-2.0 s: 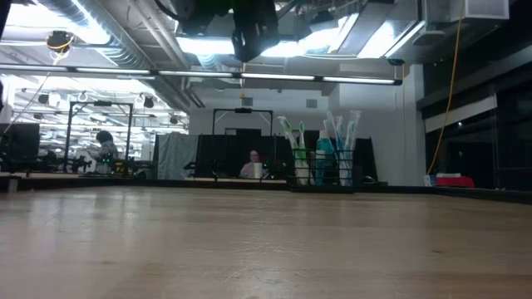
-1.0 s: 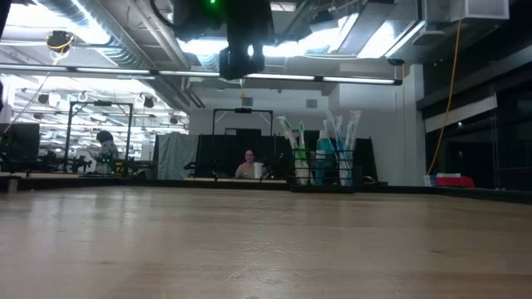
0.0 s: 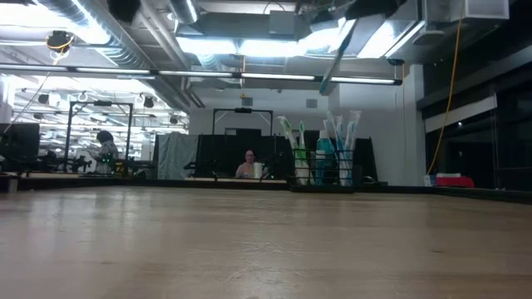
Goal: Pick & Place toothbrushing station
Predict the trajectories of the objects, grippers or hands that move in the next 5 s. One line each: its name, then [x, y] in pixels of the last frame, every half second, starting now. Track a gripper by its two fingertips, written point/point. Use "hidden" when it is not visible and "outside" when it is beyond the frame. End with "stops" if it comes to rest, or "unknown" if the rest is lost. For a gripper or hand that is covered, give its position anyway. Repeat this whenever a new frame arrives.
blue toothbrush in clear wrapper: [339, 55] [340, 71] [342, 87] [347, 119] [345, 135] [346, 146] stops
robot's left gripper: outside outside outside outside outside outside outside outside outside [201, 47]/[201, 42] [190, 72]/[192, 70]
robot's right gripper: [346, 16]/[346, 16] [348, 55]/[347, 56] [338, 63]/[338, 63] [341, 98]/[340, 98] [337, 110]/[337, 110] [345, 129]/[345, 129] [345, 116]/[344, 121] [365, 34]/[365, 47] outside outside/[435, 15] [419, 48]/[419, 58]

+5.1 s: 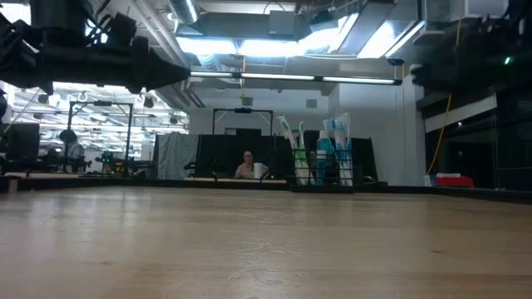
robot's left gripper: [188, 75]/[191, 73] [198, 101]/[200, 100] [194, 121]/[196, 121] [196, 111]/[196, 109] [190, 140]/[190, 138] [180, 116]/[181, 117] [162, 54]/[159, 53] [139, 76]/[133, 73] [132, 62]/[125, 59] stops
robot's right gripper: [412, 69]/[413, 77] [403, 105]/[408, 108] [402, 130]/[400, 131] [402, 133]/[400, 135] [402, 134]/[401, 136] [402, 134]/[400, 135] [402, 134]/[400, 135] [402, 134]/[400, 135] [402, 134]/[400, 135] [402, 134]/[400, 135] [426, 69]/[410, 79]

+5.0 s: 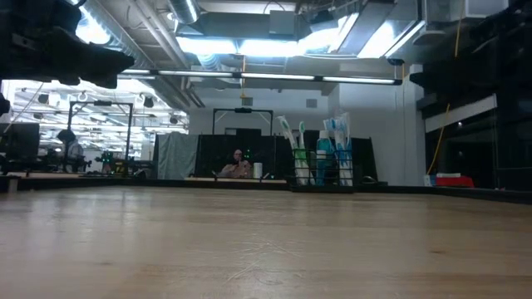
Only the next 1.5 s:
robot's right gripper: [426, 69]/[410, 79] [447, 51]/[420, 69] stops

